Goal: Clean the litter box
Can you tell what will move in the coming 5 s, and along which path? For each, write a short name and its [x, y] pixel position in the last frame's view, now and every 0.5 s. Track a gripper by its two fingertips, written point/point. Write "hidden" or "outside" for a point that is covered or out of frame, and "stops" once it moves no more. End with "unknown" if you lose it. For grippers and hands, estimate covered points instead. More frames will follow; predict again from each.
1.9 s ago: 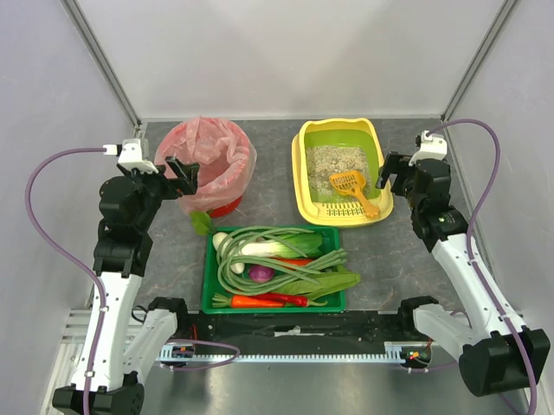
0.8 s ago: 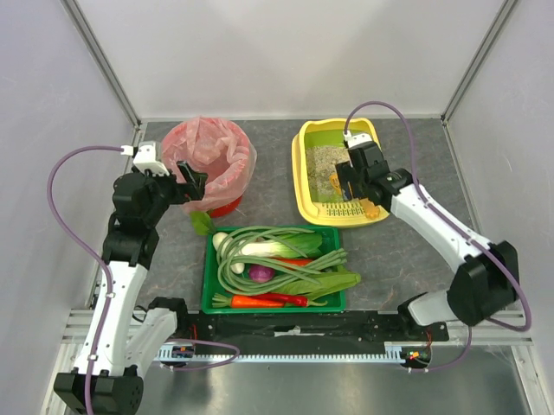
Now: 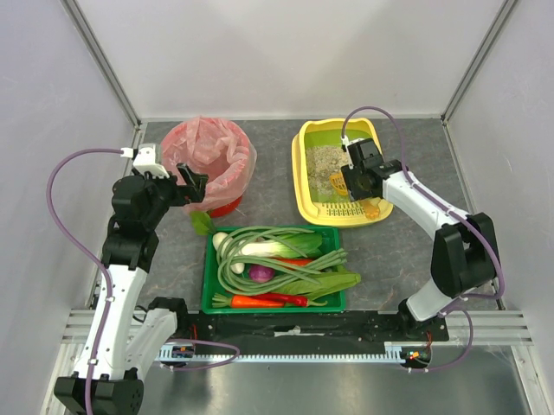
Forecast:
robot's left gripper: [177, 176]/[206, 175] [178, 176]/[206, 175] [179, 175]/[206, 175] [182, 176]/[208, 177] [185, 175]/[212, 180] [190, 177]/[218, 183] [180, 176]/[211, 180] [178, 176]/[209, 180] [197, 175]/[224, 185] [248, 174]/[266, 198] [319, 169]/[326, 199]
robot's right gripper: [354, 196]/[367, 192] [353, 198]/[364, 195] [355, 198]/[361, 195] [357, 191]/[364, 188] [358, 185]/[365, 182] [359, 183]/[365, 180] [358, 193]/[363, 190] [352, 188]/[357, 185] [354, 189]/[360, 187] [353, 195]/[360, 192] [351, 201]/[357, 199]

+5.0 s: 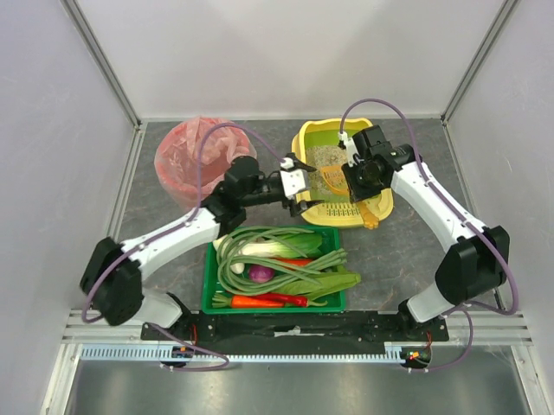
orange slotted litter scoop: [347, 192] [348, 193] [349, 194] [348, 194] [348, 192] [346, 188] [347, 186] [348, 184] [351, 182] stops
robot's left gripper: [317, 170]/[324, 199] [337, 165]/[339, 190] [338, 174]/[337, 200] [344, 185]/[342, 205] [344, 188]/[344, 195] [342, 184]/[342, 192] [342, 186]/[341, 193] [342, 187]/[341, 194] [344, 171]/[344, 200] [329, 147]/[339, 181] [239, 130]/[267, 146]
robot's right gripper: [352, 201]/[358, 199] [351, 201]/[357, 199] [353, 202]/[359, 200] [352, 203]/[358, 201] [353, 201]/[359, 198] [357, 207]/[369, 203] [362, 212]/[380, 205] [359, 211]/[371, 206] [364, 207]/[376, 202] [370, 200]/[383, 196] [364, 195]/[376, 190]

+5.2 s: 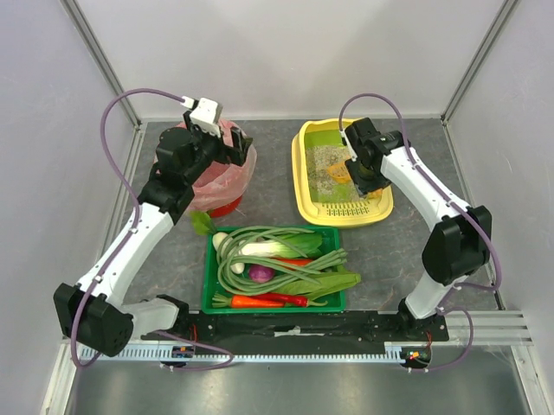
orange slotted litter scoop: [352, 179] [354, 176] [353, 173] [347, 171] [343, 168] [342, 166] [342, 165] [343, 161] [345, 174] stops
robot's left gripper: [223, 127]/[252, 138] [208, 129]/[239, 132] [211, 142]/[241, 144] [210, 146]/[239, 149] [203, 146]/[233, 149] [199, 148]/[230, 151] [196, 151]/[227, 154] [196, 152]/[227, 155] [198, 158]/[228, 161] [199, 159]/[229, 162] [202, 162]/[231, 166]
robot's right gripper: [365, 196]/[377, 191] [361, 188]/[374, 184] [361, 188]/[373, 184] [355, 190]/[367, 186] [351, 188]/[362, 184] [347, 187]/[358, 183] [349, 191]/[360, 188] [353, 190]/[365, 187] [356, 198]/[368, 195] stops

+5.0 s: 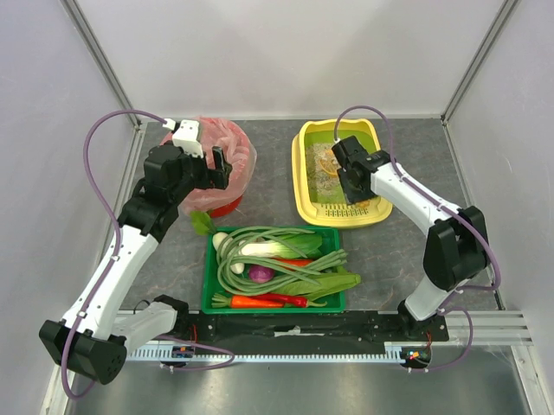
orange slotted litter scoop: [342, 173] [350, 171] [349, 180] [349, 183] [353, 180] [355, 173] [344, 173] [352, 177] [355, 177] [352, 179] [349, 163]
red bin with pink liner: [207, 166] [207, 166] [207, 166] [207, 166] [207, 166] [207, 166] [213, 164] [233, 172] [252, 173] [257, 173] [258, 173]
robot's left gripper: [201, 162]/[231, 166] [204, 161]/[234, 167] [207, 158]/[236, 164] [204, 151]/[234, 157] [167, 137]/[199, 132] [133, 169]/[164, 157] [167, 171]/[173, 169] [186, 169]/[190, 168] [209, 164]/[212, 163] [207, 167]/[221, 162] [200, 165]/[223, 158]
robot's right gripper: [355, 202]/[367, 199] [362, 201]/[375, 198] [358, 212]/[371, 208] [361, 212]/[374, 209] [366, 209]/[379, 206] [368, 204]/[381, 200] [359, 202]/[371, 198] [367, 206]/[379, 202] [367, 206]/[380, 202] [365, 208]/[377, 204] [365, 191]/[378, 187]

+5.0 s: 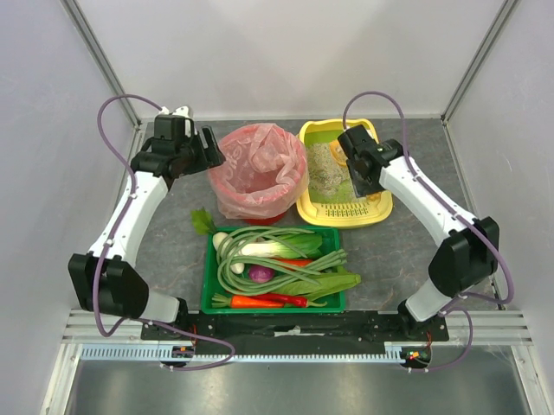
orange slotted litter scoop: [352, 166] [312, 134] [283, 147] [281, 156] [280, 160] [276, 155] [271, 159] [266, 156] [272, 154] [304, 158] [335, 161]
robot's left gripper: [201, 165]/[224, 158] [193, 154]/[218, 147] [191, 152]/[216, 145] [192, 154]/[217, 148] [191, 159]/[216, 153] [189, 162]/[214, 156] stops
robot's right gripper: [366, 194]/[378, 191] [337, 161]/[351, 154] [316, 171]/[325, 161] [314, 173]/[319, 162] [314, 172]/[316, 161] [312, 162]/[312, 151] [307, 162]/[305, 150] [300, 153]/[298, 141] [306, 151]/[304, 139] [351, 133]/[362, 122] [372, 170]/[385, 163]

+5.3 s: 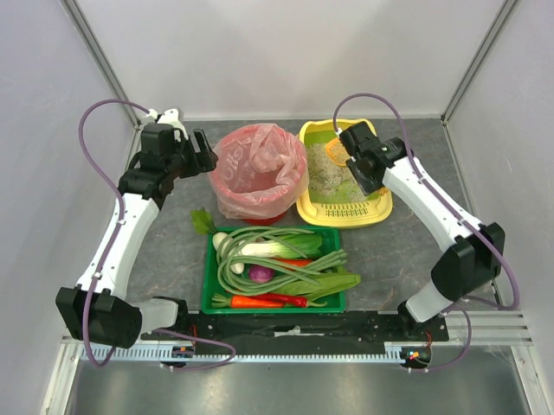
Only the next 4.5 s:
orange slotted litter scoop: [351, 163] [343, 177] [344, 183] [345, 186] [343, 187] [333, 178] [335, 176] [340, 174] [346, 172] [352, 171]
robot's right gripper: [373, 189]/[385, 183] [364, 205]/[374, 198] [362, 207]/[373, 200] [363, 209]/[374, 203] [364, 207]/[374, 200] [351, 201]/[361, 195] [351, 205]/[360, 199] [359, 201]/[370, 196] [366, 200]/[377, 195] [370, 203]/[382, 199]

